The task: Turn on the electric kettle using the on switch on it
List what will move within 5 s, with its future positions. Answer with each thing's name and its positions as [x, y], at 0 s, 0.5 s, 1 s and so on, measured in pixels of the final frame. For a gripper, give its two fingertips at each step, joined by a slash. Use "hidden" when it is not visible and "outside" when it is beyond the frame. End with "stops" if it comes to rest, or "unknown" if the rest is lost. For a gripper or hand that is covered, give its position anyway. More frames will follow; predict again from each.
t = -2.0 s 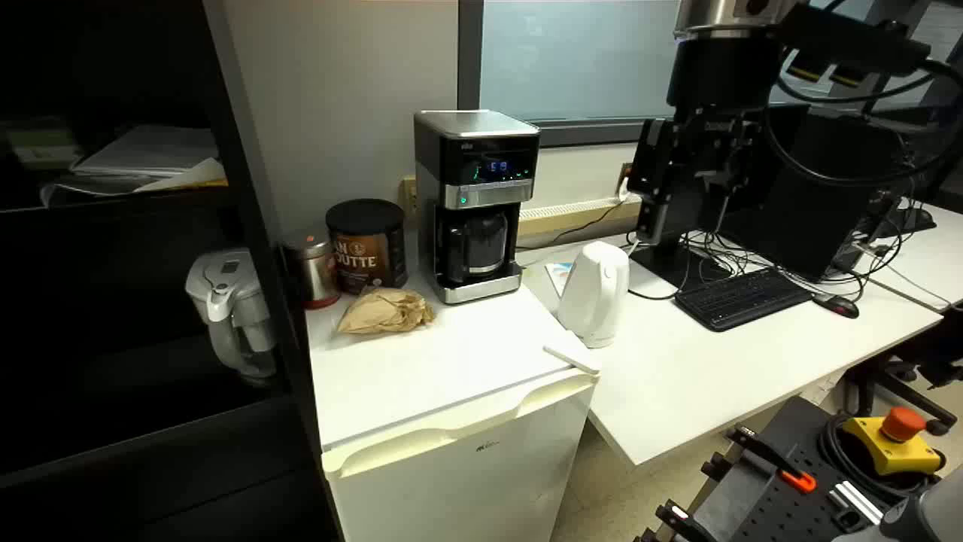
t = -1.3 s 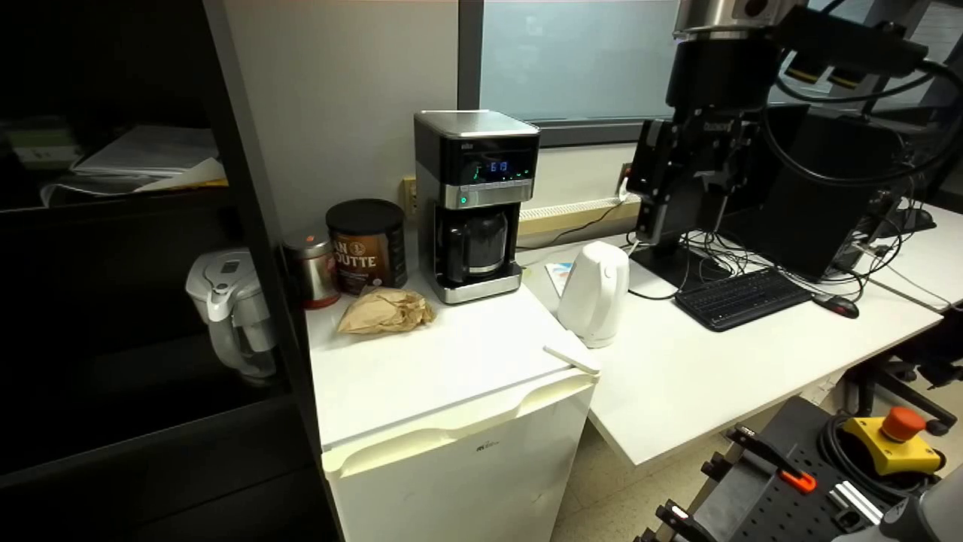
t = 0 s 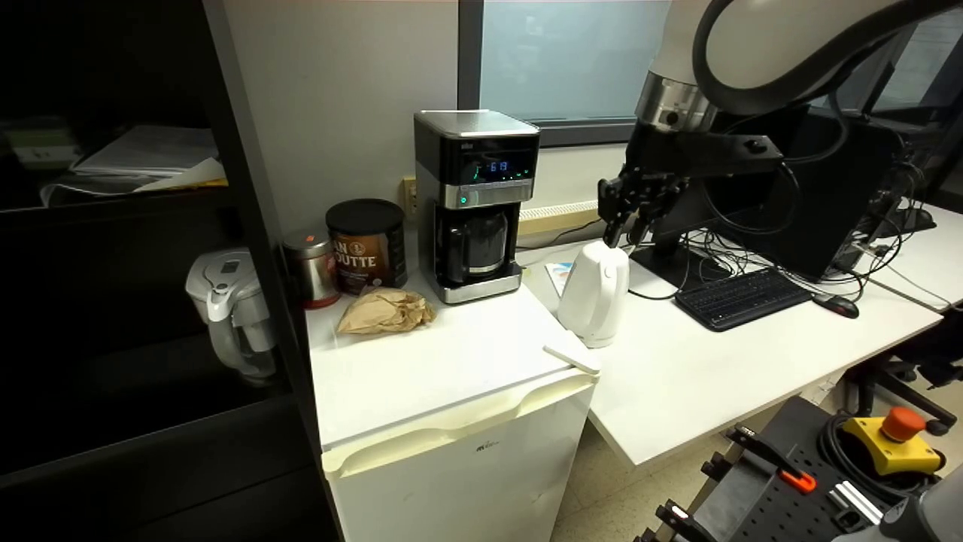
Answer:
gripper: [634, 240]/[609, 244] [623, 241]/[623, 241] [615, 243]/[614, 243] [609, 246]/[609, 246] [614, 255]/[614, 255] [617, 260]/[616, 260] [610, 262]/[609, 262] stops

